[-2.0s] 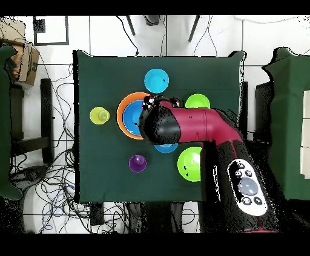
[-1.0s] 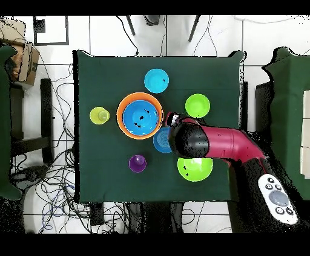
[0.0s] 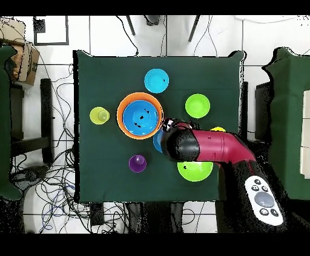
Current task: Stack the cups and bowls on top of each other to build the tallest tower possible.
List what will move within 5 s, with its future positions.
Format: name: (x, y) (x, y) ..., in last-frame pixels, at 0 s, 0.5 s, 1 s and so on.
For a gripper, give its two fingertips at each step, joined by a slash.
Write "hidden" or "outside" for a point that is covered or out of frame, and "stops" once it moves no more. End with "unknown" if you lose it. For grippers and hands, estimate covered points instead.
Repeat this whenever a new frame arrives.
gripper: (174, 120)/(184, 123) (181, 132)/(190, 134) (184, 135)/(193, 138) (183, 133)/(192, 136) (186, 130)/(195, 133) (181, 132)/(190, 135) (177, 137)/(186, 139) (174, 145)/(182, 148) (182, 144)/(191, 147) (190, 142)/(199, 146) (190, 143)/(199, 147)

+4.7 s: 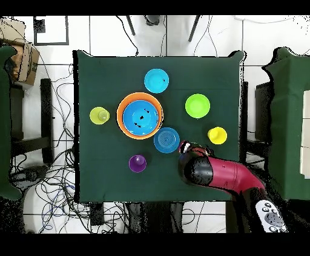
gripper: (191, 142)/(200, 145) (189, 144)/(198, 148) (190, 149)/(198, 154) (191, 153)/(199, 159) (187, 150)/(194, 156) (180, 149)/(188, 155) (183, 149)/(190, 155) (183, 148)/(191, 155) (183, 148)/(190, 154) (182, 144)/(189, 150) (178, 141)/(185, 146)

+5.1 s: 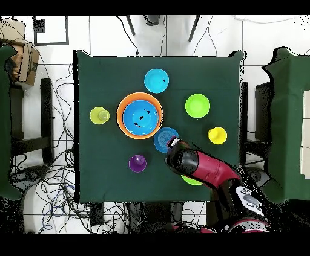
gripper: (177, 141)/(184, 147) (176, 142)/(183, 148) (179, 139)/(186, 145) (181, 135)/(189, 141) (182, 135)/(189, 141) (184, 135)/(191, 142) (187, 135)/(194, 141) (188, 135)/(195, 141) (187, 135)/(193, 142) (186, 139)/(192, 145) (185, 144)/(191, 150)

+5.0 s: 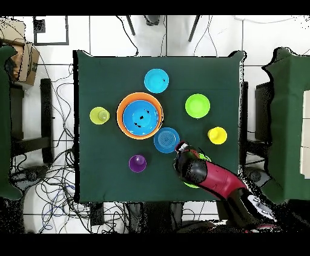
large green bowl: (196, 170) (196, 170) (197, 170) (197, 171) (198, 175) (196, 177) (193, 178) (191, 179) (194, 182) (197, 186) (198, 185)
gripper: (185, 144)/(191, 150) (186, 143)/(193, 150) (191, 141)/(197, 147) (199, 150)/(202, 158) (195, 159)/(197, 167) (197, 160)/(199, 168) (201, 161)/(203, 169) (199, 164)/(201, 172) (194, 163)/(197, 171) (193, 168)/(193, 169) (194, 168)/(194, 169)

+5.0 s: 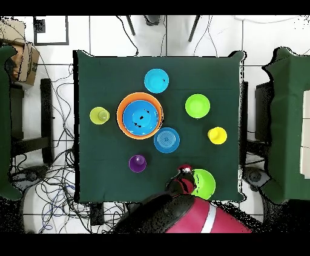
large green bowl: (198, 185) (194, 185) (186, 179) (189, 163) (190, 143) (188, 128) (184, 119) (176, 118) (163, 123) (156, 113) (152, 100)
gripper: (194, 168)/(194, 169) (190, 169)/(190, 169) (182, 161)/(182, 161) (186, 141)/(186, 141) (189, 121)/(189, 121) (188, 106)/(188, 106) (185, 98)/(185, 98) (177, 97)/(177, 97) (167, 102)/(167, 102) (163, 88)/(163, 88) (162, 74)/(162, 74)

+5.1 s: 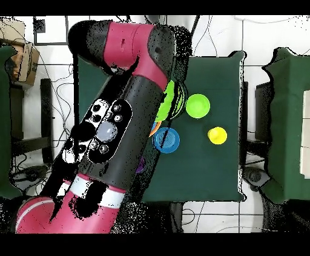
large green bowl: (152, 99) (151, 102) (147, 105) (146, 107) (143, 106) (142, 105) (141, 104) (139, 106) (137, 107) (136, 110) (137, 113)
gripper: (160, 75)/(160, 75) (156, 81)/(156, 81) (153, 85)/(153, 85) (151, 85)/(151, 85) (147, 84)/(147, 84) (146, 83)/(146, 83) (144, 84)/(144, 84) (143, 86)/(143, 86) (140, 87)/(140, 87) (140, 90)/(140, 90) (143, 92)/(143, 92)

